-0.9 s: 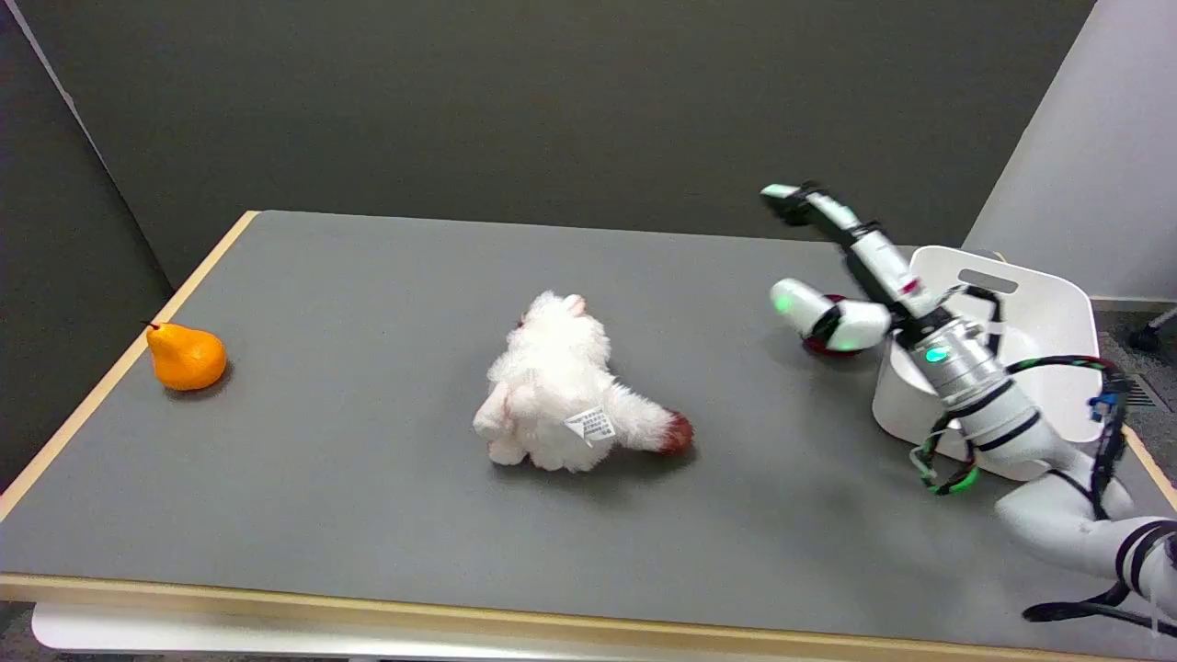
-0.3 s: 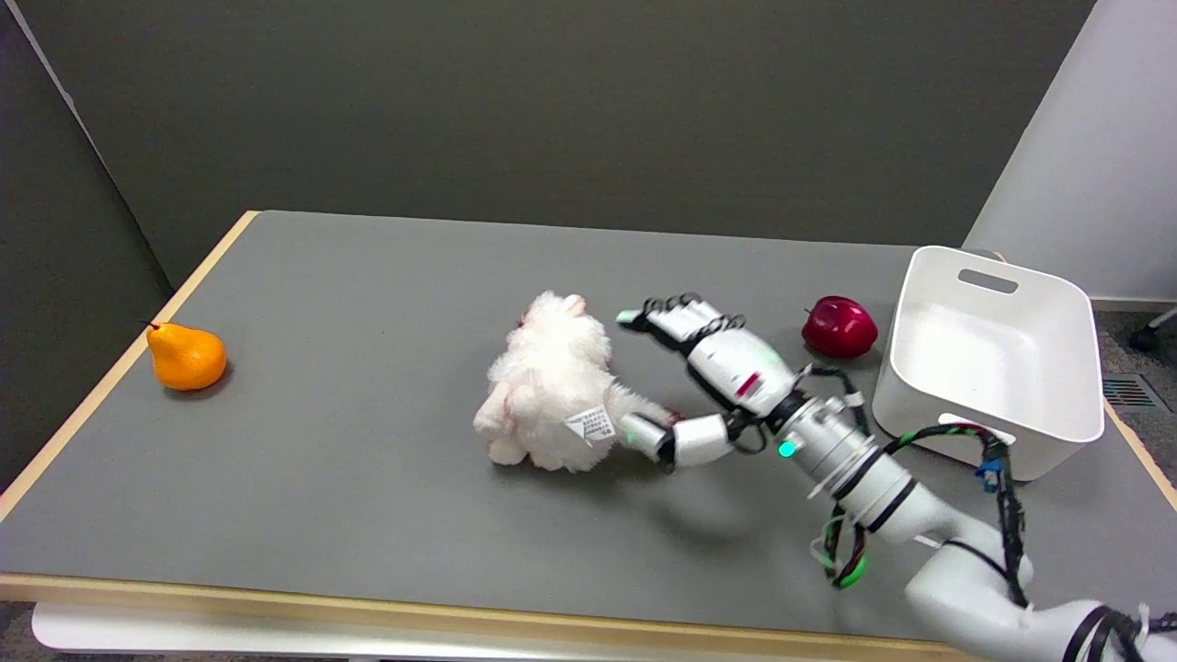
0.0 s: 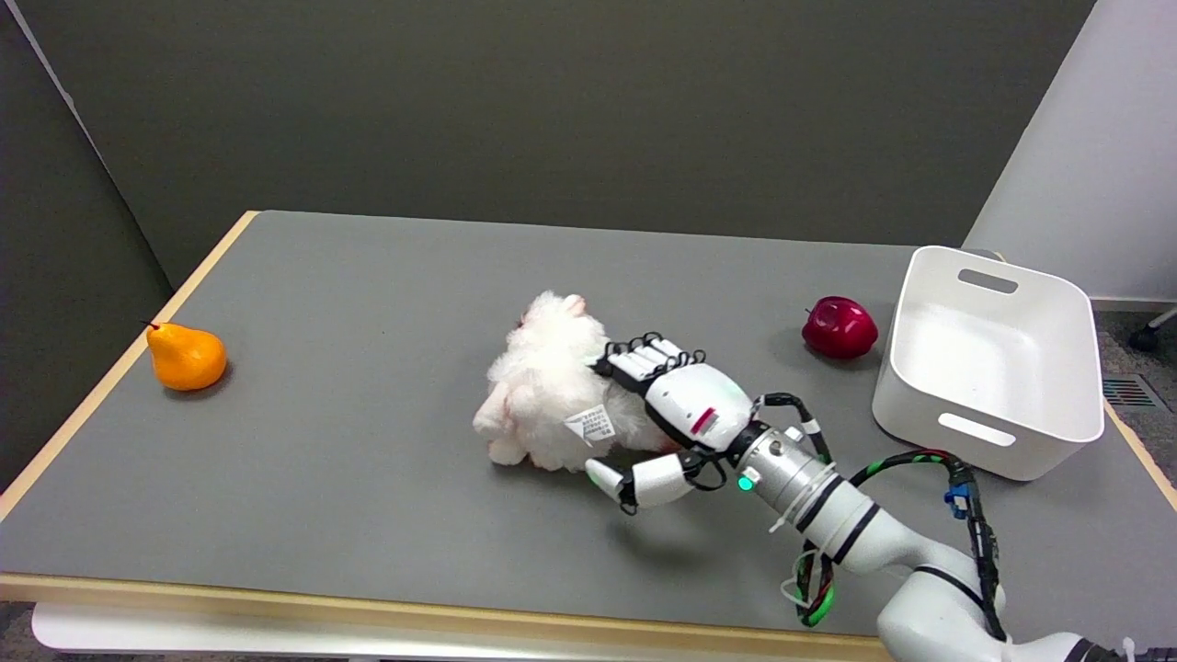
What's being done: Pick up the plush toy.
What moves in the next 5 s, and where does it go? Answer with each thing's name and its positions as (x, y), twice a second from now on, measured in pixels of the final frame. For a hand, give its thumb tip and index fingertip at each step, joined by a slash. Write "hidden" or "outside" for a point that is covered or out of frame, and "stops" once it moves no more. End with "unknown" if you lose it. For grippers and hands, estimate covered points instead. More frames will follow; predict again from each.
white plush toy: (566, 392) (544, 392) (534, 399) (533, 405) (533, 405) (533, 405) (530, 397) (526, 395) (526, 401) (536, 388) (542, 381)
white robot hand: (588, 465)/(592, 368) (561, 465)/(566, 368) (559, 453)/(541, 359) (550, 430)/(506, 342) (509, 449)/(487, 326) (509, 445)/(497, 322) (500, 428)/(495, 316) (498, 417)/(491, 333) (493, 427)/(509, 349) (499, 413)/(511, 338) (502, 405)/(511, 331)

